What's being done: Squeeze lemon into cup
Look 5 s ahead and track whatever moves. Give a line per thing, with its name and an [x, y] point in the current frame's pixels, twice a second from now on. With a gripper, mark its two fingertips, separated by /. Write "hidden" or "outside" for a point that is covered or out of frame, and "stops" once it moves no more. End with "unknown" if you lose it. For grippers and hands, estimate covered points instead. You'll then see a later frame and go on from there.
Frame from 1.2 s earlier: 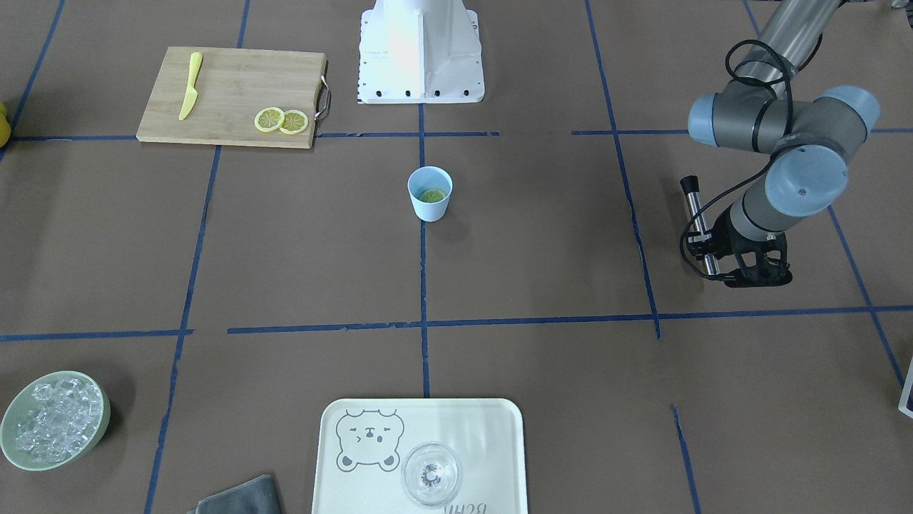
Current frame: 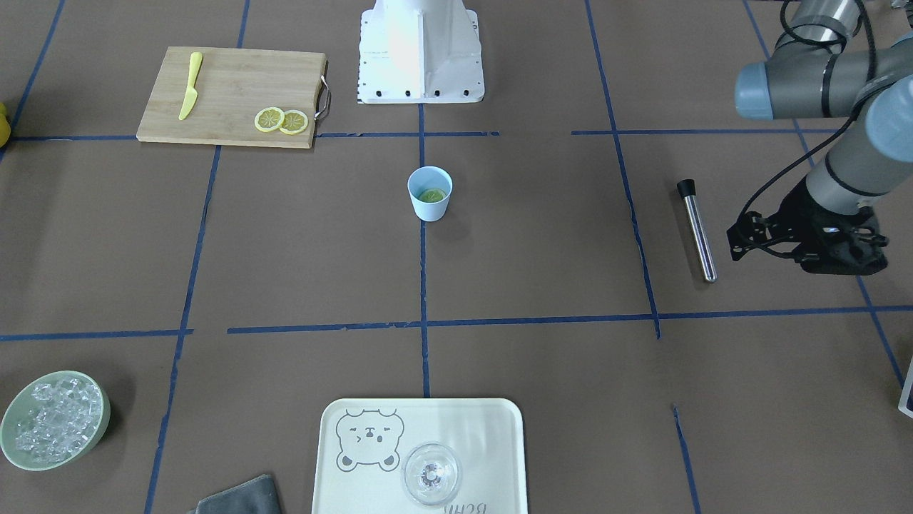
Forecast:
robot's left gripper: [793, 259]/[736, 257] outside/[862, 247] outside/[908, 235] outside outside outside outside outside outside stops

